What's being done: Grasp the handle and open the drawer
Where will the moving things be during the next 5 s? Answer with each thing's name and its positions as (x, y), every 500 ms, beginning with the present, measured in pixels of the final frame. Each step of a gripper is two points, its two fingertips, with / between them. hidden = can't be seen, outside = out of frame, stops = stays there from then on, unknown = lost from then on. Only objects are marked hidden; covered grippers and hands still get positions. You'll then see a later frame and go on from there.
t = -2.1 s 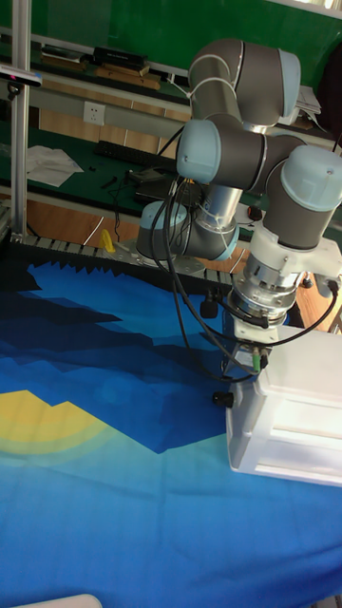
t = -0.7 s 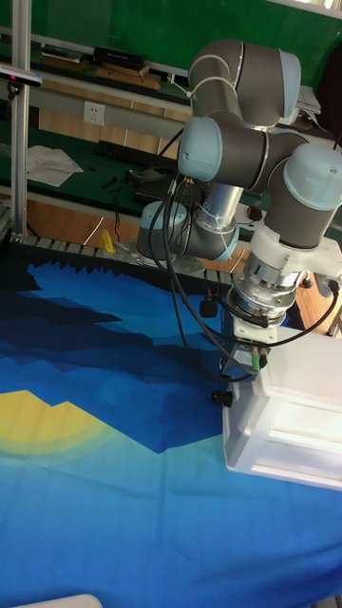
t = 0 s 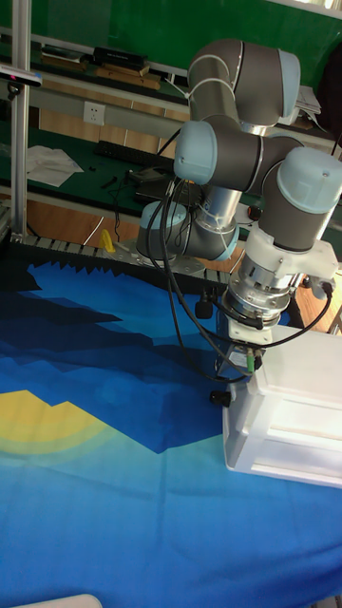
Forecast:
white plastic drawer: (309, 388) (311, 389) (312, 389) (312, 389) (311, 389) (310, 389) (310, 389) (308, 389) (306, 389) (304, 389) (302, 389)
two-finger gripper: (226, 376)/(227, 365) (227, 375)/(229, 364) (228, 375)/(229, 364) (228, 375)/(229, 364) (227, 376)/(229, 365) (226, 377)/(228, 366) (226, 377)/(227, 366) (224, 377)/(226, 366) (222, 377)/(223, 367) (219, 378)/(221, 368) (217, 379)/(219, 369)

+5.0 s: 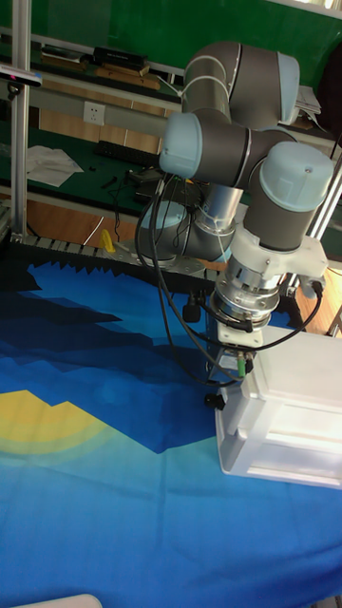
white plastic drawer: (302, 389) (299, 389) (296, 389) (291, 388) (288, 387) (286, 387) (284, 387) (282, 386) (280, 386) (278, 385) (273, 385)
two-finger gripper: (217, 379)/(219, 369) (214, 380)/(216, 370) (211, 381)/(212, 371) (206, 382)/(207, 372) (202, 382)/(204, 371) (201, 382)/(202, 372) (199, 382)/(201, 372) (197, 382)/(199, 371) (195, 382)/(196, 371) (192, 382)/(194, 371) (187, 382)/(189, 371)

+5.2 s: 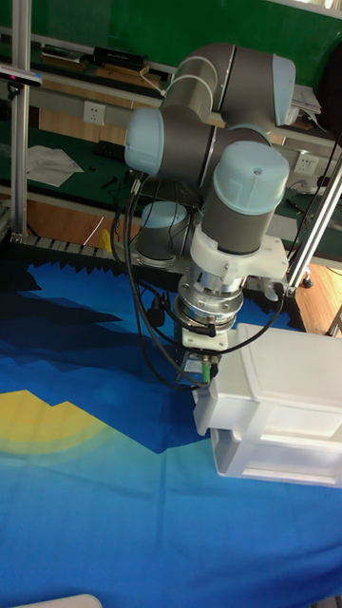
white plastic drawer: (271, 385) (267, 384) (264, 383) (260, 383) (258, 383) (255, 383) (251, 382) (248, 381) (244, 381) (239, 381) (235, 380)
two-finger gripper: (185, 382)/(186, 371) (181, 381)/(182, 371) (177, 381)/(178, 370) (173, 381)/(175, 370) (170, 381)/(172, 370) (168, 380)/(169, 370) (164, 380)/(166, 369) (161, 379)/(162, 368) (156, 378)/(158, 368) (151, 378)/(153, 367) (146, 377)/(148, 366)

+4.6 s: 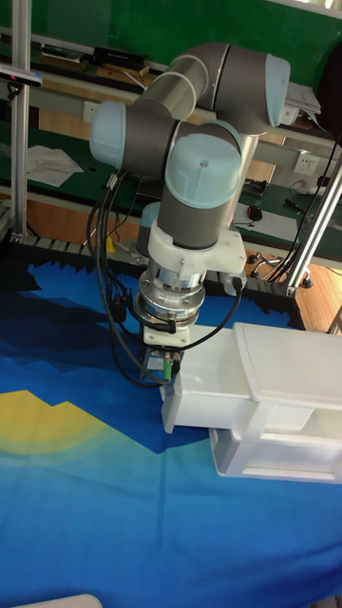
white plastic drawer: (238, 380) (234, 380) (229, 379) (224, 378) (219, 378) (215, 378) (210, 377) (206, 377) (202, 378) (198, 377) (198, 378)
two-finger gripper: (150, 378)/(152, 367) (145, 377)/(147, 366) (140, 376)/(142, 365) (135, 375)/(137, 365) (130, 375)/(132, 365) (125, 375)/(128, 364) (121, 375)/(123, 364) (116, 375)/(119, 364) (113, 375)/(115, 364) (109, 374)/(112, 364) (109, 377)/(112, 363)

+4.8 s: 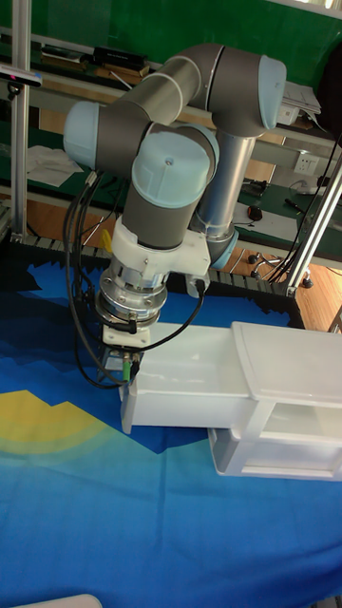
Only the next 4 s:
two-finger gripper: (108, 374)/(111, 363) (110, 381)/(114, 363) (112, 391)/(117, 359) (112, 399)/(118, 353) (108, 394)/(115, 350) (109, 386)/(116, 347) (128, 366)/(133, 343) (156, 361)/(163, 349) (197, 375)/(212, 372)

